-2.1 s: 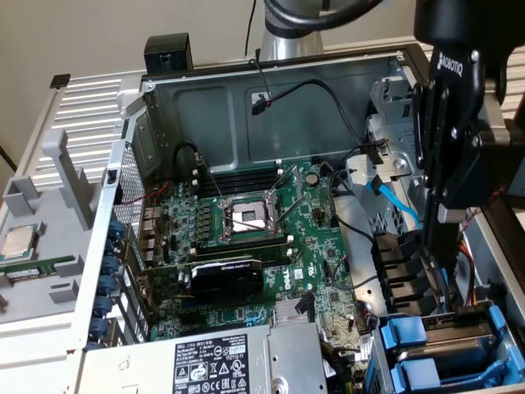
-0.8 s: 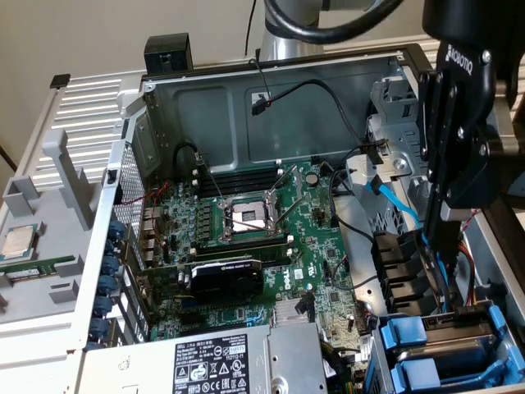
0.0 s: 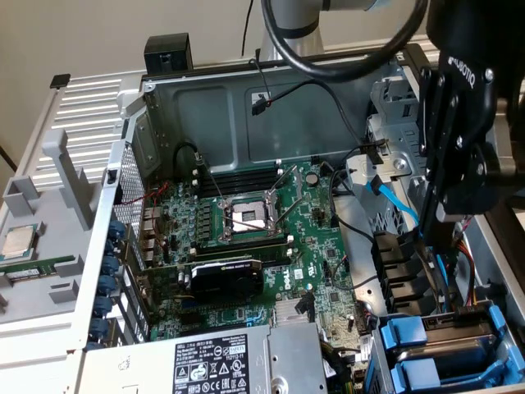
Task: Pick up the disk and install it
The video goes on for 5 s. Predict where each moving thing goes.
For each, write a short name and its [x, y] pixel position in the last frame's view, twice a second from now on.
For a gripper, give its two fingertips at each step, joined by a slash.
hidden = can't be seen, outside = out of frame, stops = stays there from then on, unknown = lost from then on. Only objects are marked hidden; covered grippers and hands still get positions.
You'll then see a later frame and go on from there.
black Robotiq gripper: [441, 253]/[422, 240] [443, 261]/[426, 247] [446, 269]/[429, 254] [449, 274]/[433, 258] [454, 275]/[437, 257] [457, 278]/[439, 258] stops

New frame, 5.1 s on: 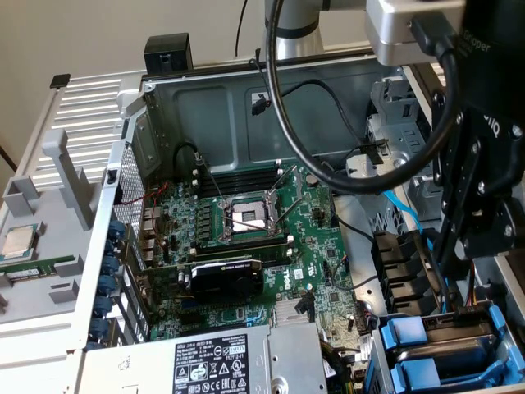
black Robotiq gripper: [454, 280]/[436, 260] [450, 281]/[433, 262] [447, 285]/[430, 266] [446, 288]/[430, 270] [448, 293]/[433, 274] [449, 294]/[434, 275] [451, 296]/[435, 277] [452, 297]/[436, 278] stops

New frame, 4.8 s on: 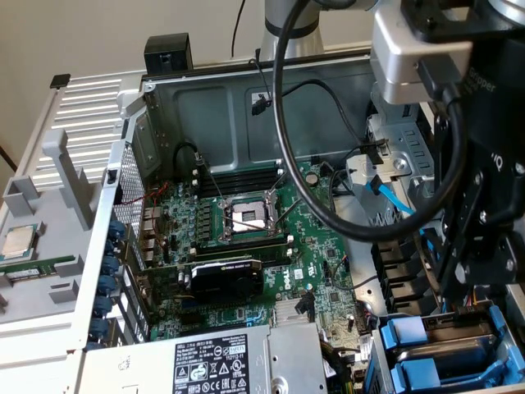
black Robotiq gripper: [454, 299]/[438, 280] [453, 302]/[438, 283] [452, 305]/[437, 286] [450, 309]/[435, 290] [449, 312]/[435, 293] [449, 316]/[435, 297] [449, 317]/[435, 298] stops

